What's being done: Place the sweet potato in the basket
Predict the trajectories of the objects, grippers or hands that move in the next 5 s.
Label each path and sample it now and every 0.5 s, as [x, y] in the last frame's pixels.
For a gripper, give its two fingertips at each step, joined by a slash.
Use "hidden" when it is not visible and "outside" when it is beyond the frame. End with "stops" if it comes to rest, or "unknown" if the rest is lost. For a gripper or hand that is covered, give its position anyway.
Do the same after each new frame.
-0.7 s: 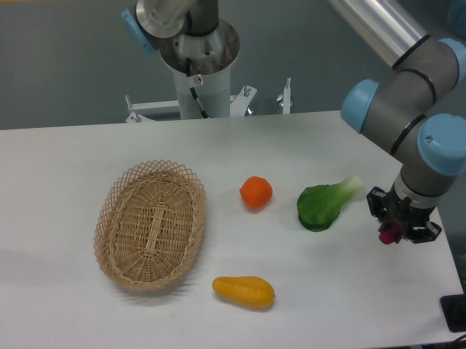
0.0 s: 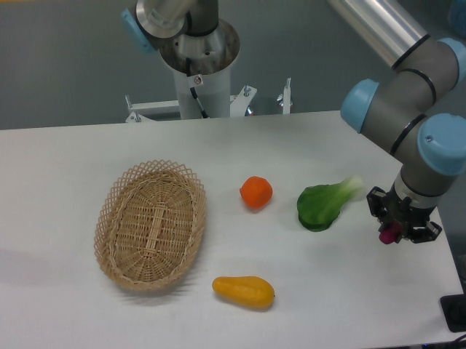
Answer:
purple sweet potato: [395, 225] [380, 230] [366, 234] [310, 242] [239, 239] [198, 217] [173, 209] [161, 201] [156, 197] stops
gripper: [397, 237]/[386, 230] [391, 237]/[380, 230] [370, 246]/[359, 239] [309, 257]/[299, 250] [236, 255]/[228, 247] [192, 232]/[184, 222] [166, 225]/[158, 212] [169, 224]/[151, 193] [187, 237]/[165, 204] [265, 253]/[234, 223] [322, 246]/[290, 217]

